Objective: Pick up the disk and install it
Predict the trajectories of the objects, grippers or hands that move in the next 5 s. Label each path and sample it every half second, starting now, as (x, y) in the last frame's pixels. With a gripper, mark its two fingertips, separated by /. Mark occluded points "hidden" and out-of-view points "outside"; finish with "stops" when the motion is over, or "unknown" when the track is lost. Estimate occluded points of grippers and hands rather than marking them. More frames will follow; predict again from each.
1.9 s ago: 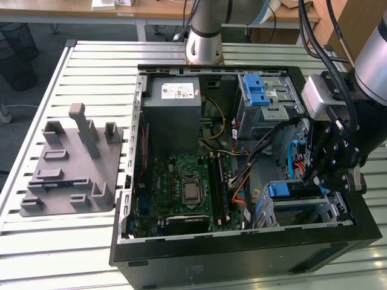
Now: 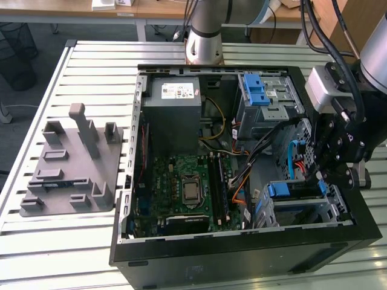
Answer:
gripper: (316, 188)/(319, 194) (318, 191)/(318, 191) (318, 191)/(318, 191) (318, 191)/(318, 191) (317, 191)/(318, 191) (313, 191)/(313, 191) (308, 191)/(309, 192) (308, 191)/(308, 192) (311, 187)/(311, 188) (312, 185)/(312, 185) (308, 185)/(308, 185)

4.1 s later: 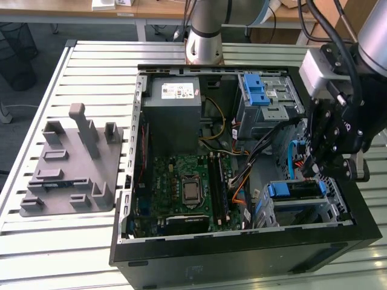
gripper: (312, 186)/(312, 187) (311, 185)/(311, 185) (308, 184)/(308, 185) (311, 180)/(311, 180) (315, 174)/(316, 175) (317, 172)/(317, 172) (314, 167)/(314, 167) (312, 165)/(312, 165) (310, 162)/(310, 163) (306, 159)/(308, 163) (304, 155)/(306, 161)

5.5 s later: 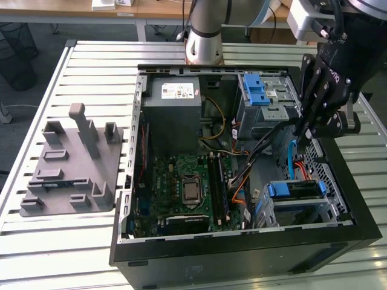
gripper: (302, 154)/(305, 161) (302, 157)/(305, 165) (304, 161)/(307, 168) (305, 166)/(307, 169) (304, 166)/(305, 168) (303, 167)/(304, 170) (302, 173)/(303, 176) (303, 177)/(304, 180) (303, 178)/(304, 180) (303, 177)/(304, 180) (305, 182)/(305, 185)

